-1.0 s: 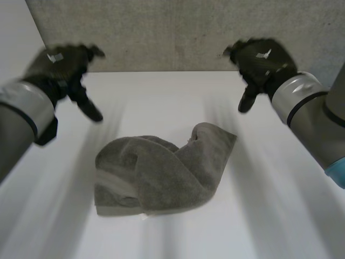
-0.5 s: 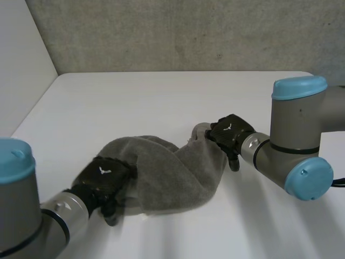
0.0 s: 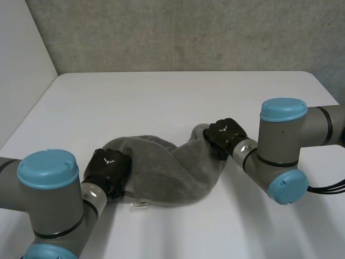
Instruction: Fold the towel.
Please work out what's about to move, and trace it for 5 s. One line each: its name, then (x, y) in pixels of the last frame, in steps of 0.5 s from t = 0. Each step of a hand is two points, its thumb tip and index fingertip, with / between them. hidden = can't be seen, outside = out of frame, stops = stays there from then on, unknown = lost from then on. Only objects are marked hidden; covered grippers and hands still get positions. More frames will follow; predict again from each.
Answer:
gray towel: (161, 167) (159, 159) (164, 141) (170, 124) (163, 73) (174, 138) (171, 138) (171, 138) (173, 138) (177, 140) (185, 145)
left robot hand: (120, 194)/(129, 175) (106, 167)/(114, 145) (102, 125)/(112, 108) (99, 84)/(109, 71) (93, 64)/(106, 51) (105, 165)/(121, 129) (117, 192)/(143, 145) (129, 192)/(151, 155) (127, 176)/(144, 147) (110, 158)/(120, 133) (93, 145)/(99, 125)
right robot hand: (224, 158)/(206, 138) (224, 163)/(208, 142) (247, 114)/(234, 96) (271, 65)/(260, 50) (263, 79)/(251, 63) (251, 172)/(237, 155) (251, 174)/(237, 157) (250, 178)/(237, 160) (254, 175)/(241, 157) (265, 164)/(254, 145) (268, 171)/(256, 141)

